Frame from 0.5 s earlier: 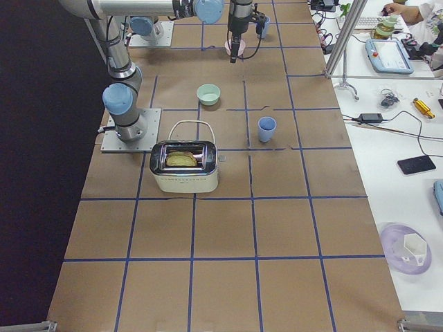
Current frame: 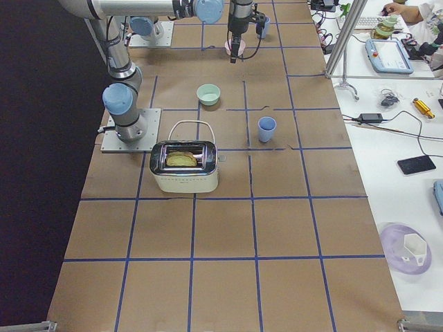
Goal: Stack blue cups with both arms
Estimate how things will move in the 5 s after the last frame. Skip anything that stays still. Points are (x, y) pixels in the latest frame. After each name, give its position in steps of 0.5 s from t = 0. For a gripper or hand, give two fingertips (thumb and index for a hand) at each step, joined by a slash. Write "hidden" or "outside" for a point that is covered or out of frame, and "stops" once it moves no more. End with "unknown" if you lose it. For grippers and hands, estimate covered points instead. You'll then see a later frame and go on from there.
blue cup: (267, 129) (267, 129) (267, 129) (267, 129) (267, 129) (267, 129) (266, 129) (265, 128) (266, 103) (261, 93) (257, 86)
blue cup: (262, 27) hidden hidden hidden hidden (262, 27) (264, 26) (267, 24) hidden hidden (270, 65)
right gripper: (233, 63)/(233, 57) (241, 72)/(241, 66) (248, 80)/(248, 74) (255, 95)/(255, 88) (261, 115)/(261, 107) (267, 134)/(267, 126) (268, 136)/(268, 129) (268, 132)/(268, 128) (269, 105)/(269, 102) (264, 95)/(264, 92) (260, 88)/(260, 84)
left gripper: outside outside outside outside outside (263, 33)/(264, 28) (265, 29)/(265, 26) (267, 26)/(267, 23) (268, 42)/(268, 40) (269, 55)/(269, 52) (270, 64)/(270, 60)

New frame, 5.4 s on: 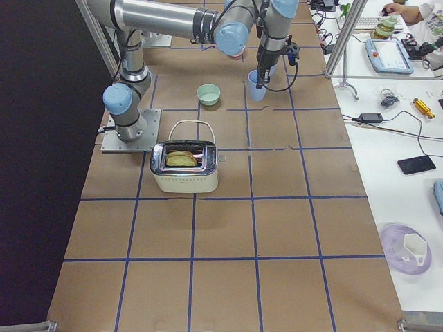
blue cup: (257, 86) (258, 75) (261, 62) (265, 50) (270, 41) (271, 45) (271, 52) (271, 55) (271, 57) stops
right gripper: (260, 88)/(260, 84) (260, 76)/(260, 73) (261, 62)/(261, 59) (264, 50)/(264, 47) (267, 41)/(268, 38) (268, 44)/(269, 41) (268, 50)/(269, 47) (267, 50)/(268, 46) (265, 51)/(266, 46) (257, 54)/(259, 49) (246, 59)/(247, 53)
human hand: (387, 12)/(383, 12) (387, 12)/(383, 12) (388, 11)/(384, 10) (389, 9)/(385, 7) (389, 6)/(386, 5) (390, 5)/(387, 4) stops

